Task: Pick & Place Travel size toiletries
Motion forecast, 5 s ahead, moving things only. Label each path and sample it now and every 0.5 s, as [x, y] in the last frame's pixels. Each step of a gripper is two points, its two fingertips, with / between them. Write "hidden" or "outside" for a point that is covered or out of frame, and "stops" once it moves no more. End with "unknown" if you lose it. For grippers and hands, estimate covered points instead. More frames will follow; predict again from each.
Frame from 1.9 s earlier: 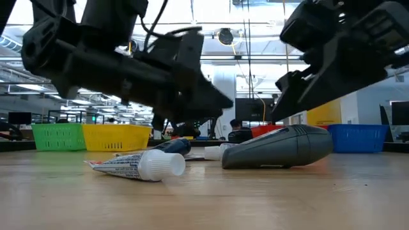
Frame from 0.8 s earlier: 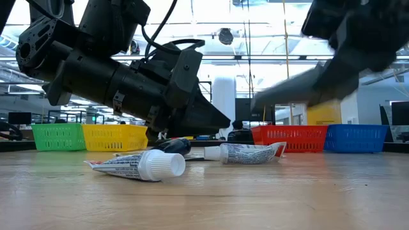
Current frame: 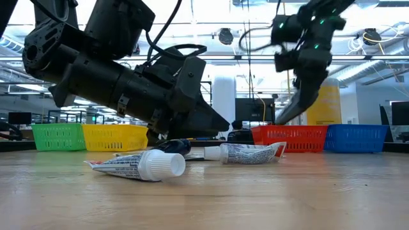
grey plastic bottle: [295, 107] [283, 123] [281, 127] [284, 129] hidden hidden hidden hidden hidden hidden hidden
red basket: [289, 139] [283, 135] [280, 135] [283, 138] [284, 139] [285, 139] [289, 138] [293, 138] stops
robot's left gripper: [221, 132]/[230, 127] [221, 132]/[230, 127] [221, 132]/[230, 127] [221, 132]/[230, 127] [221, 132]/[230, 127] [221, 132]/[230, 127] [221, 132]/[230, 127] [221, 132]/[230, 127] [221, 132]/[230, 127] [221, 131]/[230, 127] [195, 96]/[199, 91]
robot's right gripper: [300, 112]/[299, 116] [292, 136]/[289, 138] [288, 135]/[286, 137] [287, 128]/[284, 131] [283, 110]/[282, 113] [281, 118]/[281, 118] [275, 130]/[273, 131] [280, 135]/[280, 135] [286, 125]/[285, 126] [253, 89]/[246, 96] [265, 129]/[247, 132]

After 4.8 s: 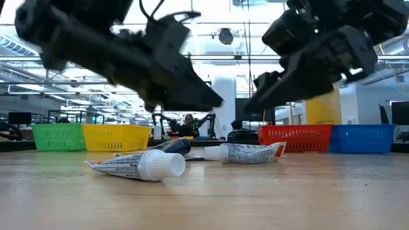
white toothpaste tube: [245, 153] [239, 143] [229, 127] [217, 107] [213, 102] [155, 119] [103, 115] [70, 118] hidden hidden hidden
robot's left gripper: [217, 108]/[224, 103] [195, 78]/[197, 70] [219, 42]/[219, 37] [205, 94]/[205, 93] [203, 100]/[202, 100] [128, 110]/[128, 110] [66, 93]/[70, 94] [67, 120]/[72, 121] [64, 128]/[71, 131] [86, 103]/[100, 104] [184, 88]/[189, 80]
robot's right gripper: [254, 106]/[240, 111] [264, 170]/[251, 164] [240, 144]/[240, 144] [221, 116]/[221, 116] [220, 109]/[219, 111] [222, 108]/[217, 114] [224, 114]/[219, 118] [228, 122]/[222, 125] [228, 122]/[222, 125] [228, 122]/[222, 125] [246, 145]/[237, 139]

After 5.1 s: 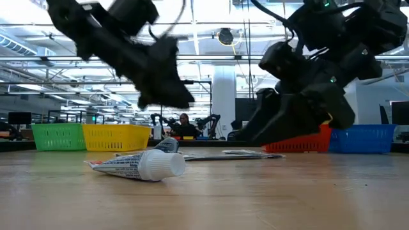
wrapped black comb: [222, 157] [222, 157] [222, 157] [222, 156] [222, 155] [222, 155] [223, 154] [223, 150] [230, 151] [245, 125] [326, 88]
robot's left gripper: [192, 106]/[196, 100] [222, 156]/[222, 155] [226, 164]/[226, 164] [225, 172]/[225, 172] [224, 173]/[224, 173] [226, 172]/[226, 172] [232, 167]/[232, 167] [232, 167]/[232, 167] [232, 167]/[233, 167] [212, 128]/[213, 128] [197, 131]/[199, 131]
robot's right gripper: [248, 146]/[238, 139] [243, 161]/[232, 146] [243, 164]/[232, 144] [242, 162]/[231, 142] [238, 158]/[229, 139] [236, 144]/[228, 127] [244, 155]/[234, 144] [235, 145]/[229, 137] [244, 156]/[240, 153] [254, 133]/[254, 133] [338, 87]/[338, 87]

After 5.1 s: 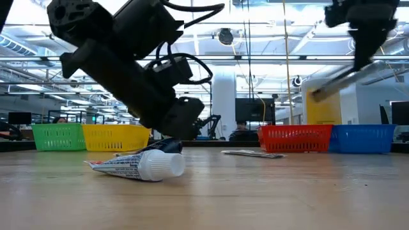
white toothpaste tube: [137, 165] [137, 165] [137, 165] [137, 165] [137, 165] [137, 165] [137, 165] [137, 165] [138, 162] [140, 153] [93, 91]
wrapped black comb: [345, 80] [357, 107] [342, 125] hidden hidden hidden hidden hidden hidden hidden hidden
robot's left gripper: [195, 136]/[195, 137] [190, 132]/[191, 133] [189, 133]/[191, 133] [190, 133]/[191, 133] [190, 133]/[191, 133] [191, 127]/[192, 128] [177, 72]/[178, 72] [139, 19]/outside [167, 165]/[143, 178] [169, 170]/[167, 169] [117, 84]/[117, 82]
robot's right gripper: [356, 79]/[356, 79] [364, 106]/[364, 106] [346, 123]/[347, 122] [351, 132]/[355, 126] [309, 103]/[313, 103] [264, 77]/[260, 81] [265, 114]/[256, 118] [263, 112]/[255, 117] [262, 106]/[254, 112] [262, 109]/[254, 114] [263, 128]/[256, 131]

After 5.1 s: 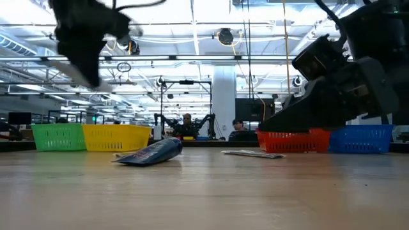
white toothpaste tube: [81, 76] [71, 107] hidden hidden hidden hidden hidden hidden hidden hidden hidden
flat clear toiletry packet: [253, 154] [253, 154] [253, 154] [253, 154] [253, 155] [253, 156] [270, 158] [313, 161] [313, 161] [310, 161] [301, 159]
green basket: [61, 137] [61, 137] [61, 137] [61, 137] [65, 137] [69, 137] stops
yellow basket: [116, 137] [116, 137] [116, 137] [117, 137] [120, 137] [124, 137] stops
robot's left gripper: [100, 87]/[101, 87] [73, 118]/[74, 119] [74, 137]/[76, 138] [75, 135]/[84, 139] [135, 104]/[142, 103] [127, 99]/[133, 99] [195, 90]/[196, 89] [266, 116]/[266, 116] [293, 153]/[294, 153] [284, 169]/[284, 169] [282, 171]/[282, 171]
robot's right gripper: [262, 130]/[256, 133] [269, 126]/[262, 130] [269, 127]/[262, 131] [269, 126]/[262, 131] [231, 151]/[238, 150] [238, 158]/[243, 157] [296, 180]/[290, 179] [343, 114]/[325, 117] [352, 153]/[326, 142] [321, 175]/[305, 160] [309, 165]/[298, 152]

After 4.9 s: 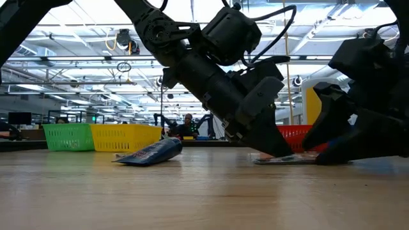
flat clear toiletry packet: [302, 160] [300, 158] [302, 160] [302, 160] [302, 158] [310, 153] [311, 161] [312, 163] [301, 162] [296, 161] [293, 161]
robot's left gripper: [282, 171]/[282, 171] [282, 171]/[282, 171] [281, 172]/[282, 172] [283, 171]/[283, 171] [288, 180]/[288, 180] [287, 181]/[287, 181] [287, 181]/[288, 181] [278, 170]/[278, 170] [285, 179]/[285, 178] [289, 141]/[290, 141] [274, 161]/[275, 161]
robot's right gripper: [312, 168]/[300, 155] [304, 160]/[295, 147] [309, 151]/[295, 140] [317, 175]/[296, 156] [308, 173]/[290, 154] [298, 152]/[287, 133] [308, 171]/[289, 154] [335, 156]/[308, 149] [324, 168]/[311, 163] [312, 126]/[301, 127] [317, 166]/[306, 164]

